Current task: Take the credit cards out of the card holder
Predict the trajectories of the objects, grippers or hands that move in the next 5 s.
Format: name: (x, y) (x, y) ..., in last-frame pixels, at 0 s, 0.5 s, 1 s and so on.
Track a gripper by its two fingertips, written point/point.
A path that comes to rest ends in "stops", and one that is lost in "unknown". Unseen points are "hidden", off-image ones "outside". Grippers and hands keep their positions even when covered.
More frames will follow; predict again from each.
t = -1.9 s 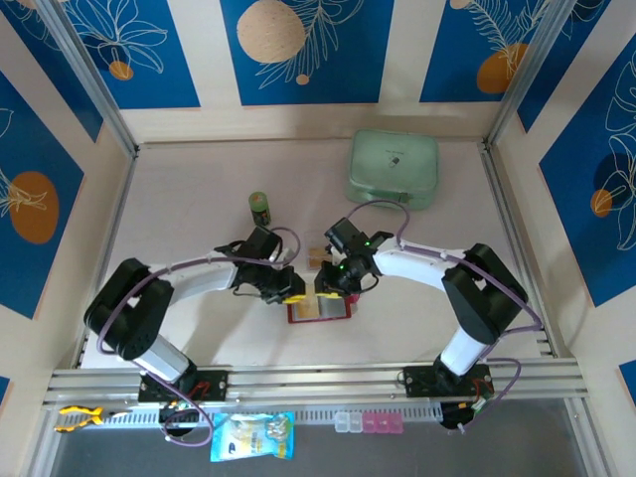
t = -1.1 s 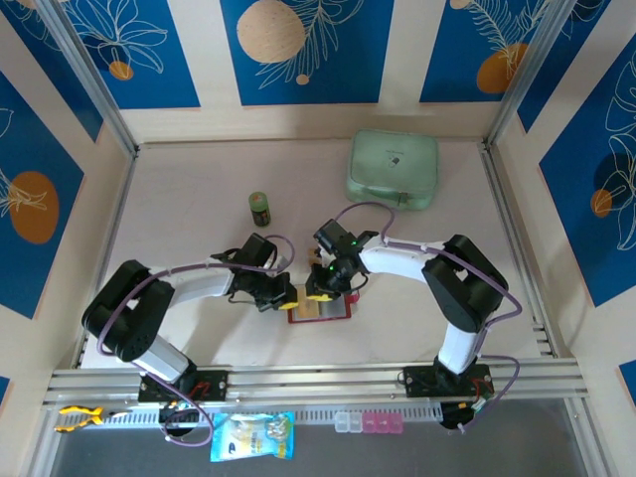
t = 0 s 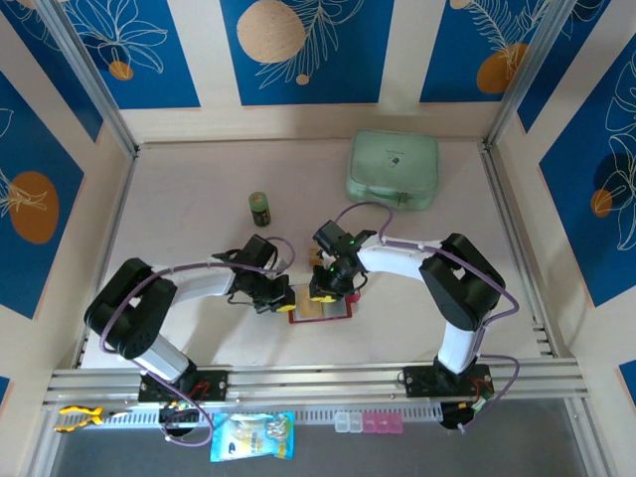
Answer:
gold credit card: (310, 301) (313, 301) (313, 300) (313, 300) (313, 300) (313, 300) (312, 300) (312, 300) (311, 300) (317, 299) (326, 297)
robot's right gripper: (320, 287)/(327, 288) (322, 286)/(329, 286) (322, 281)/(329, 282) (326, 284)/(332, 285) (328, 284)/(334, 286) (326, 283)/(332, 285) (326, 286)/(332, 287) (323, 288)/(327, 289) (325, 285)/(326, 285) (334, 284)/(334, 284) (340, 282)/(340, 282)

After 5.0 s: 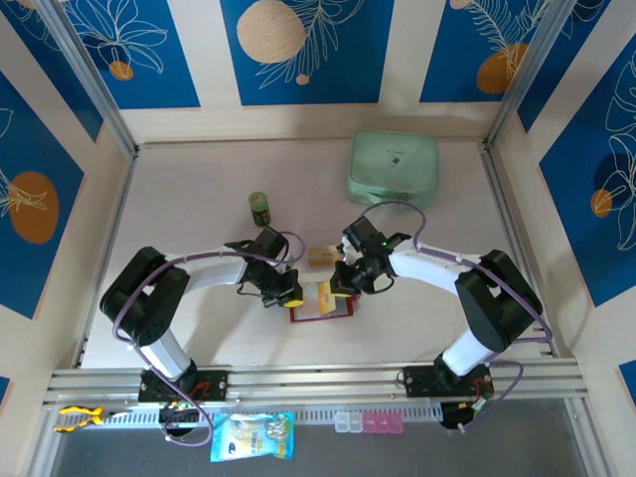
gold credit card: (326, 297) (327, 299) (328, 299) (328, 299) (330, 296) (334, 289) (337, 275) (329, 248) (327, 250) (325, 257) (325, 257)
robot's left gripper: (305, 297)/(305, 297) (305, 297)/(305, 297) (305, 297)/(305, 297) (305, 297)/(305, 297) (306, 297)/(306, 297) (305, 296)/(306, 296) (303, 291)/(305, 291) (291, 293)/(294, 292) stops
robot's right gripper: (340, 282)/(340, 282) (339, 281)/(339, 281) (334, 284)/(337, 284) (334, 285)/(336, 285) (339, 284)/(339, 284) (345, 273)/(345, 273) (350, 261)/(350, 261) (341, 229)/(341, 229) (342, 233)/(342, 233) (341, 236)/(342, 232) (323, 243)/(324, 242)

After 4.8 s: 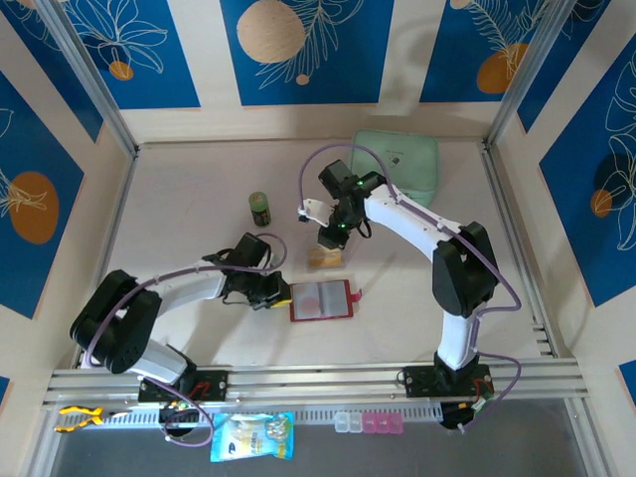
robot's left gripper: (291, 293)/(293, 292) (294, 294)/(295, 293) (295, 295)/(296, 295) (294, 297)/(295, 297) (294, 298)/(295, 298) (294, 298)/(295, 298) (294, 298)/(295, 298) (294, 299)/(295, 298) (294, 296)/(295, 296) (304, 291)/(309, 289) (308, 293)/(312, 290)
robot's right gripper: (333, 233)/(334, 230) (315, 257)/(317, 256) (313, 272)/(317, 273) (310, 280)/(317, 282) (313, 288)/(320, 290) (312, 287)/(319, 288) (314, 287)/(322, 288) (322, 287)/(329, 288) stops

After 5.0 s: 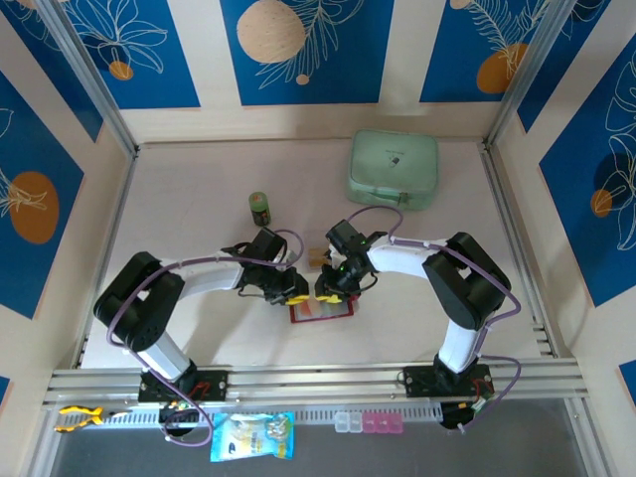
robot's left gripper: (307, 293)/(312, 290) (313, 292)/(316, 290) (318, 285)/(321, 284) (329, 283)/(331, 282) (342, 281)/(345, 280) (343, 283)/(350, 280) (341, 283)/(347, 281) (325, 289)/(330, 286) (309, 294)/(311, 293) (306, 296)/(307, 295) (304, 295)/(305, 295)
robot's right gripper: (325, 287)/(332, 289) (327, 286)/(334, 287) (332, 275)/(339, 277) (342, 275)/(349, 277) (357, 274)/(364, 276) (363, 275)/(370, 278) (362, 275)/(369, 278) (342, 275)/(349, 277) (327, 281)/(334, 283) (326, 283)/(331, 285) (324, 285)/(328, 286)

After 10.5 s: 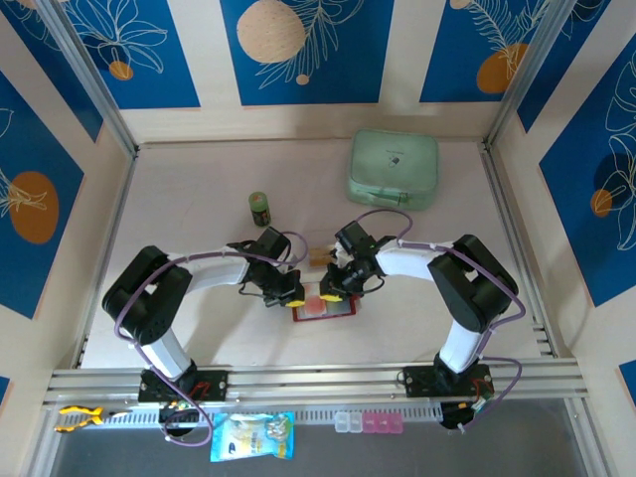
red and white credit card: (315, 300) (315, 300) (322, 298) (329, 296) (330, 297) (330, 298) (331, 292) (334, 281) (336, 270) (331, 242) (323, 219)
robot's left gripper: (307, 297)/(307, 297) (307, 297)/(307, 297) (307, 297)/(307, 297) (307, 297)/(307, 297) (307, 297)/(307, 297) (307, 297)/(307, 297) (307, 297)/(307, 297) (306, 297)/(306, 297) (304, 296)/(304, 296) (301, 292)/(304, 291) (287, 289)/(290, 288)
robot's right gripper: (328, 287)/(331, 288) (330, 284)/(330, 285) (338, 282)/(338, 282) (346, 280)/(346, 280) (345, 277)/(345, 277) (338, 280)/(341, 280) (342, 274)/(343, 274) (351, 257)/(351, 257) (352, 251)/(352, 251) (346, 227)/(346, 227) (338, 209)/(338, 209)

